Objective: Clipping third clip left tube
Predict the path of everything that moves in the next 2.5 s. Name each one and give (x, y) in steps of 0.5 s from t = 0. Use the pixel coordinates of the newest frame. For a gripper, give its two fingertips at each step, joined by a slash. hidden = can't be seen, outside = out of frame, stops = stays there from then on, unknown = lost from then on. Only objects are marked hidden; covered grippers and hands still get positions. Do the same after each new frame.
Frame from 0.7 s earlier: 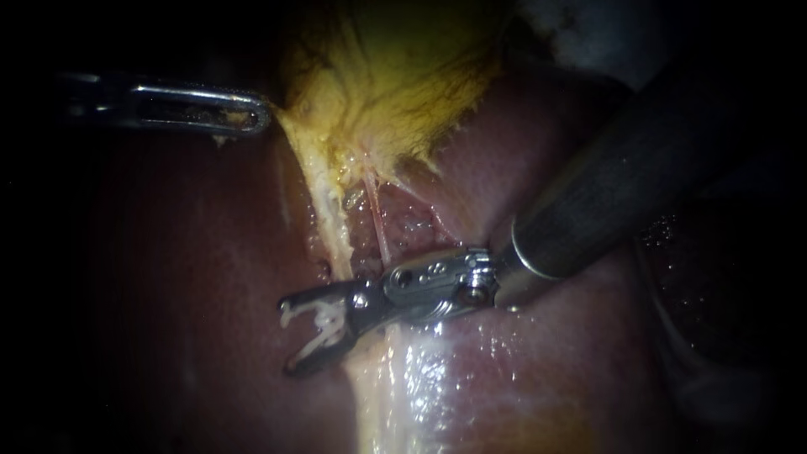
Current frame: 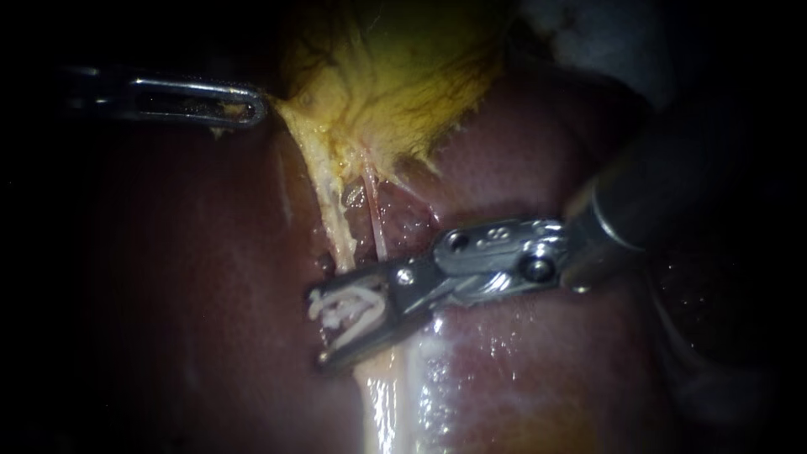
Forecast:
white surgical clip: (348, 315) (386, 292) (393, 276) (358, 271) (338, 250) (323, 248)
right gripper: (310, 294)/(322, 364) (349, 271)/(362, 341) (363, 256)/(369, 317) (317, 255)/(331, 304) (301, 233)/(310, 276) (284, 246)/(288, 266)

